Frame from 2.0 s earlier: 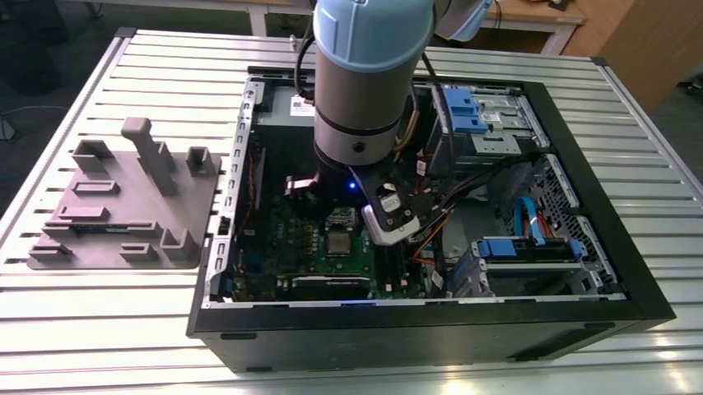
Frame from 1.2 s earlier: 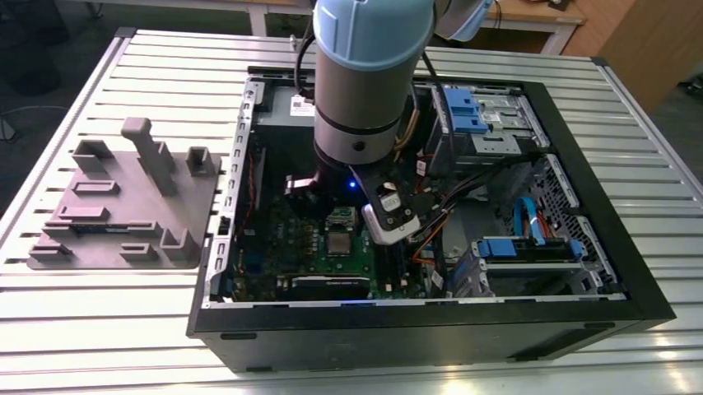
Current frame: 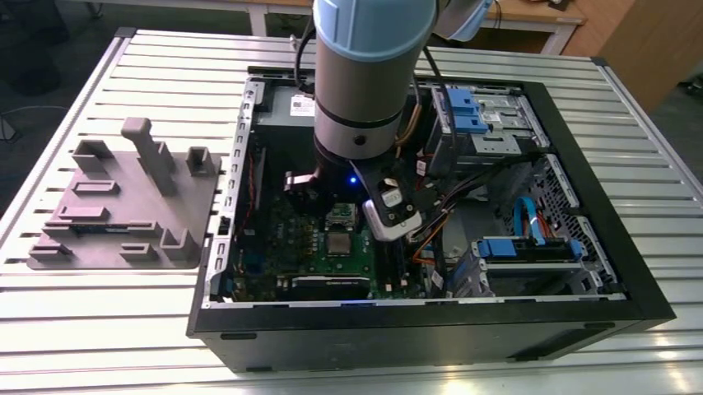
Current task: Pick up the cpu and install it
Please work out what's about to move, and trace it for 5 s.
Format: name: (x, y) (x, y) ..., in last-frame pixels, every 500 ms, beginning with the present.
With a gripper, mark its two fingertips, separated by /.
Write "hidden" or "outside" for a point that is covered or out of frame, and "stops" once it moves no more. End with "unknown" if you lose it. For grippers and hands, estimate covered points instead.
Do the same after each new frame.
gripper: (362, 231)/(329, 231) (362, 231)/(329, 231) (362, 231)/(329, 231) (362, 231)/(329, 231) (346, 231)/(346, 231) stops

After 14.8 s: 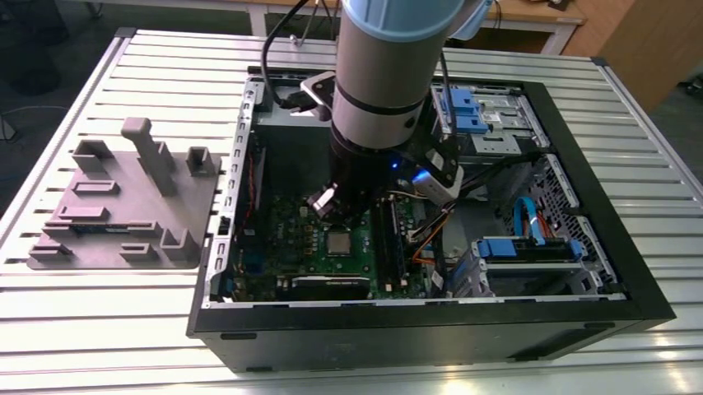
gripper: (356, 227)/(356, 227) (355, 228)/(355, 228) (355, 224)/(355, 224) (355, 213)/(355, 213) (357, 210)/(357, 210) (366, 211)/(366, 211) (370, 209)/(370, 209) stops

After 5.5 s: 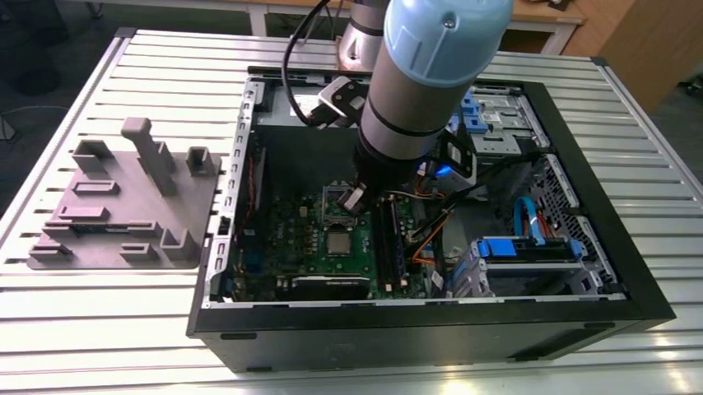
gripper: (371, 207)/(370, 208) (371, 204)/(371, 204) (372, 203)/(372, 203) (373, 201)/(373, 201) (373, 198)/(373, 198) (372, 195)/(372, 195) stops

